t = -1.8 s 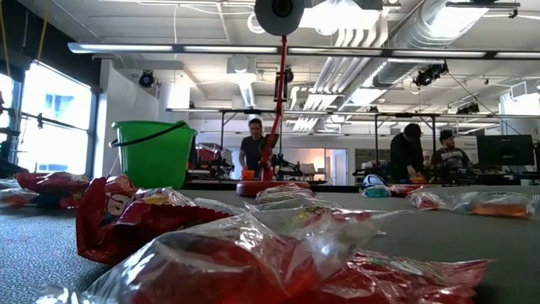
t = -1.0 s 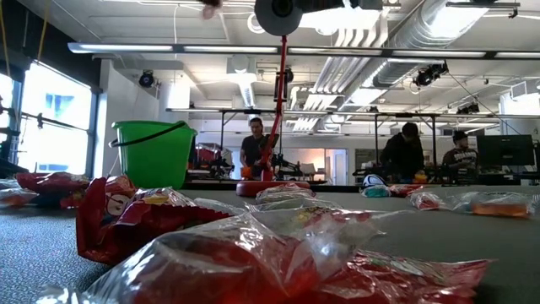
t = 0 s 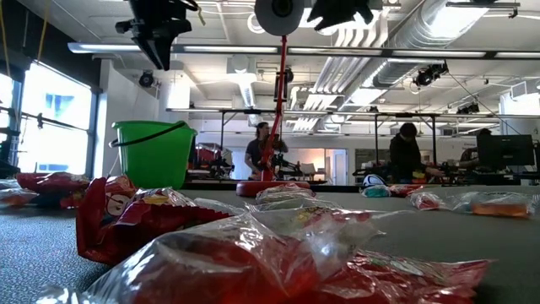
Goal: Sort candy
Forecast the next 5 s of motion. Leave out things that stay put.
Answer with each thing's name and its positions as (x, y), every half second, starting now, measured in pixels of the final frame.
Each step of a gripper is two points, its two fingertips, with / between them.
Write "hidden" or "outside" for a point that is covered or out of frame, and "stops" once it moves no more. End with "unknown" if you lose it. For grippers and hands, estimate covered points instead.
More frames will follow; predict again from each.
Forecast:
left gripper: (159, 69)/(167, 70) (206, 47)/(213, 42) (229, 25)/(235, 16) (234, 20)/(240, 11) (230, 26)/(236, 19) (226, 32)/(232, 25) (225, 33)/(231, 26) (225, 33)/(231, 26) outside outside outside
right gripper: (307, 21)/(316, 30) (362, 102)/(372, 107) (384, 158)/(397, 162) (384, 182)/(394, 184) (374, 182)/(380, 185) (374, 186)/(378, 189) (378, 192)/(382, 196) (386, 195)/(389, 198) outside outside outside

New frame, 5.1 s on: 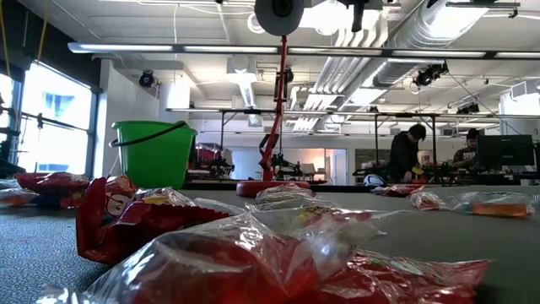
teal candy in clear wrapper: hidden hidden hidden hidden hidden hidden hidden hidden (142, 55) (148, 79) hidden
left gripper: outside outside outside outside outside outside outside outside (147, 53)/(151, 52) (154, 76)/(158, 74) (183, 75)/(190, 70)
right gripper: outside outside outside outside outside outside outside outside (327, 0)/(326, 13) (326, 7)/(331, 25) (343, 48)/(351, 63)

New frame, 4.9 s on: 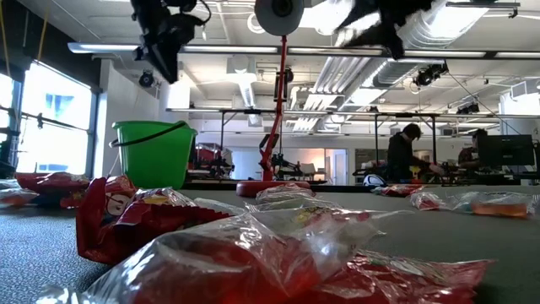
red candy packet: (398, 190) (398, 190) (398, 190) (398, 190) (393, 191) (393, 191) (393, 191) (391, 192) (391, 192) (393, 191) (382, 159)
left gripper: (170, 84)/(177, 80) (235, 40)/(240, 30) (236, 38)/(240, 30) (229, 35)/(233, 27) (224, 26)/(229, 18) stops
right gripper: (335, 30)/(342, 47) (375, 119)/(388, 123) (397, 165)/(416, 165) (413, 178)/(424, 172) (401, 189)/(418, 191) (394, 185)/(408, 186) (388, 182)/(399, 181) (391, 193)/(404, 191) (391, 193)/(401, 192) (396, 193)/(399, 193) (382, 160)/(386, 161)

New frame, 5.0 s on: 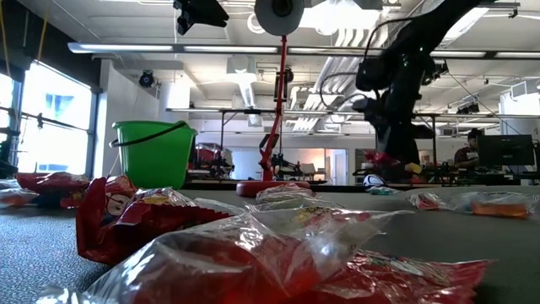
red candy packet: (382, 159) (317, 67) (308, 35) (300, 4) hidden hidden hidden hidden hidden (298, 1) (298, 1)
left gripper: (224, 27)/(229, 18) (238, 3)/(239, 0) outside outside outside outside outside outside outside outside outside
right gripper: (382, 160)/(386, 161) (319, 63)/(321, 67) (309, 31)/(311, 35) (300, 0)/(301, 3) outside outside outside outside outside (300, 0)/(301, 1) (300, 0)/(301, 1)

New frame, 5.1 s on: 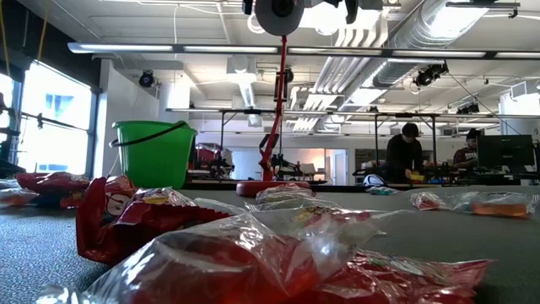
red candy packet: (298, 1) (298, 2) hidden (300, 1) (297, 1) (295, 1) (293, 2) (282, 4) hidden hidden hidden
left gripper: outside outside outside outside (297, 3)/(297, 0) (296, 3)/(296, 0) (294, 3)/(294, 0) (282, 2)/(282, 0) outside outside outside
right gripper: (300, 0)/(301, 1) (300, 0)/(301, 2) (300, 0)/(301, 0) (300, 0)/(301, 0) (298, 0)/(300, 2) (297, 0)/(300, 3) (299, 1)/(303, 7) (312, 5)/(317, 14) (330, 23)/(337, 31) (349, 48)/(356, 57) (365, 68)/(373, 78)

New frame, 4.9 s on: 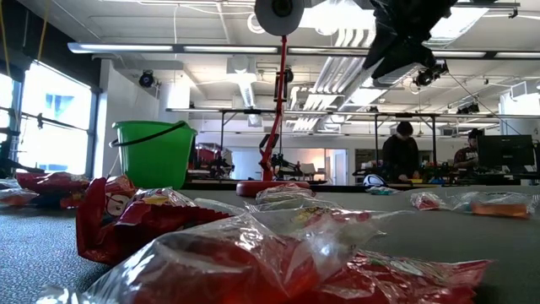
right gripper: (364, 68)/(372, 78) (372, 69)/(381, 80) (391, 74)/(399, 84) (415, 88)/(427, 96) (433, 117)/(442, 119) (405, 166)/(424, 176) (377, 170)/(386, 177) (373, 173)/(385, 179) (371, 177)/(384, 181) (373, 184)/(387, 185) (376, 187)/(388, 187)

